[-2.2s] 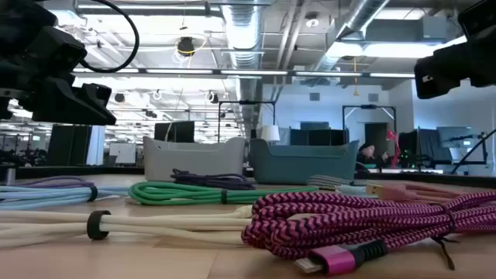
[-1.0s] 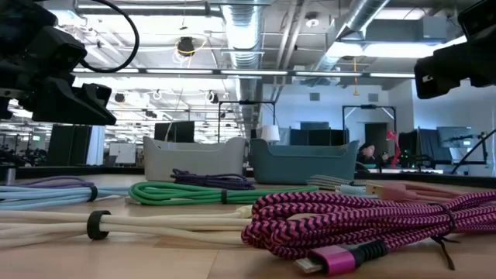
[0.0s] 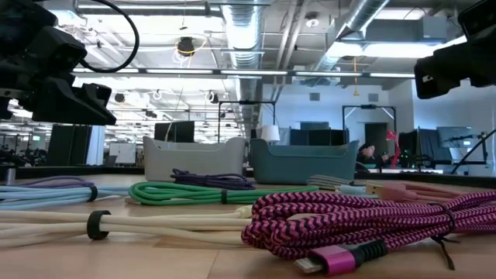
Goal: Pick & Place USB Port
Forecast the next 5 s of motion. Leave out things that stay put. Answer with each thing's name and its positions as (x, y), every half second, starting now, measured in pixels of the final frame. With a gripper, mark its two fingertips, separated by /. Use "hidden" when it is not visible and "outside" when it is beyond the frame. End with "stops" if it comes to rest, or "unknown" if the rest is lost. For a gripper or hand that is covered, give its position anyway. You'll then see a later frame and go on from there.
robot's left gripper: (114, 122)/(106, 123) (114, 122)/(106, 123) (114, 122)/(106, 123) (114, 122)/(106, 123) (114, 122)/(106, 123) (114, 122)/(106, 123) (114, 122)/(106, 123) (114, 122)/(106, 123) (114, 122)/(106, 123) (116, 118)/(108, 118) (119, 113)/(111, 113)
robot's right gripper: (434, 59)/(420, 65) (434, 59)/(420, 65) (434, 59)/(420, 65) (434, 59)/(420, 65) (434, 59)/(420, 65) (434, 59)/(420, 65) (434, 59)/(420, 65) (442, 57)/(426, 63) stops

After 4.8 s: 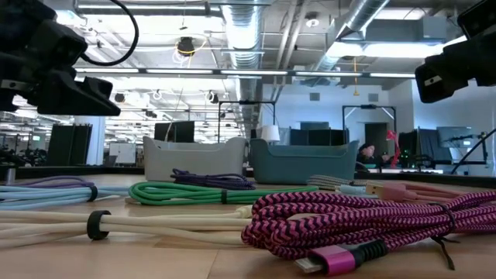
robot's left gripper: (119, 113)/(111, 113) (120, 112)/(112, 111) (121, 108)/(114, 108) (121, 108)/(114, 107) (133, 64)/(126, 62) (137, 43)/(132, 39) (137, 43)/(132, 39) (141, 52)/(137, 49) stops
robot's right gripper: (444, 55)/(429, 63) (444, 55)/(429, 63) (444, 55)/(429, 63) (444, 55)/(429, 63) (412, 50)/(403, 57) (399, 29)/(393, 35) (400, 12)/(394, 20) (397, 25)/(392, 32) (398, 24)/(392, 31) (397, 24)/(392, 31) (398, 19)/(393, 27)

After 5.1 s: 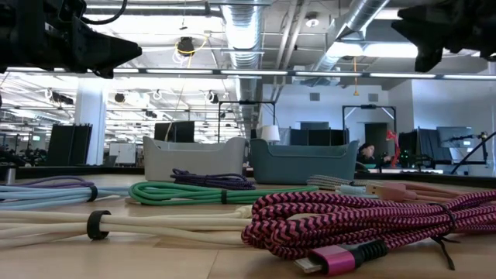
black-and-white braided cable: (367, 184) (367, 184) (367, 184) (367, 184) (367, 184) (365, 184) (351, 147) (328, 106) (312, 113) (307, 146) (307, 160)
robot's right gripper: (399, 13)/(394, 21) (389, 27)/(384, 35) (380, 73)/(380, 80) (381, 128)/(389, 134) (379, 176)/(389, 178) (380, 199)/(388, 198) (377, 173)/(377, 173) (340, 90)/(340, 91) (319, 118)/(319, 118) (317, 149)/(317, 149) (315, 158)/(316, 158)

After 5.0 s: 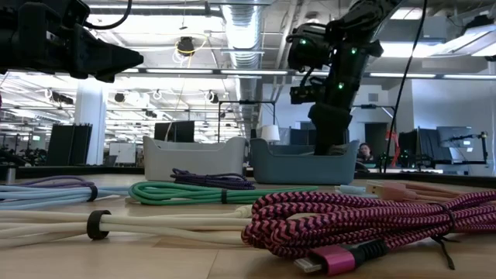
robot's right gripper: (315, 158)/(316, 158) (310, 154)/(312, 152) (314, 126)/(313, 125) (355, 105)/(350, 110) (368, 93)/(365, 91) (399, 95)/(398, 94) (409, 64)/(406, 67) (493, 75)/(481, 83) (478, 132)/(465, 142) (486, 159)/(466, 179) (484, 208)/(468, 217)

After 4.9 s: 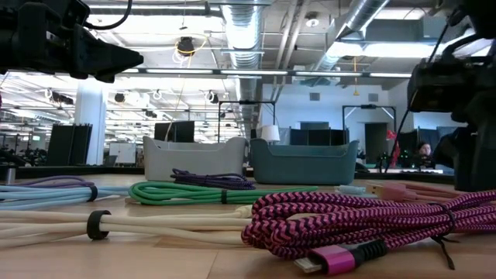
light blue cable: (419, 194) (419, 194) (408, 194) (367, 136) (299, 83) (271, 82) (242, 81) (225, 79) stops
robot's left gripper: (143, 60)/(139, 57) (143, 60)/(139, 57) (143, 60)/(139, 57) (143, 60)/(139, 57) (143, 59)/(139, 57) (149, 58)/(144, 51) (175, 74)/(171, 67) (178, 67)/(171, 57) (178, 64)/(172, 54) (179, 62)/(172, 51) (181, 60)/(176, 49)
robot's right gripper: (482, 198)/(465, 209) (483, 220)/(472, 225) (460, 205)/(460, 205) (393, 130)/(393, 130) (325, 84)/(325, 84) (288, 75)/(288, 75) (249, 80)/(249, 80) (247, 81)/(247, 81) (245, 79)/(245, 79) stops

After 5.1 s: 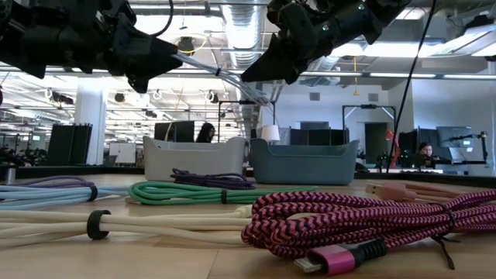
light blue cable: (225, 77) (227, 78) (226, 78) (219, 96) (199, 121) (188, 141) (181, 139) (177, 134) (176, 133) hidden hidden
robot's left gripper: (183, 63)/(178, 52) (189, 72)/(189, 70) (190, 72)/(190, 72) (193, 83)/(193, 82) (177, 115)/(177, 115) (173, 121)/(175, 120) (178, 113)/(180, 106) (180, 101)/(182, 95) (178, 127)/(181, 119) (190, 110)/(192, 102) (186, 95)/(181, 87)
robot's right gripper: (243, 77)/(243, 77) (243, 77)/(243, 77) (243, 77)/(243, 77) (252, 68)/(252, 74) (305, 19)/(299, 29) (311, 8)/(306, 17) (317, 16)/(311, 25) (322, 24)/(317, 33) stops

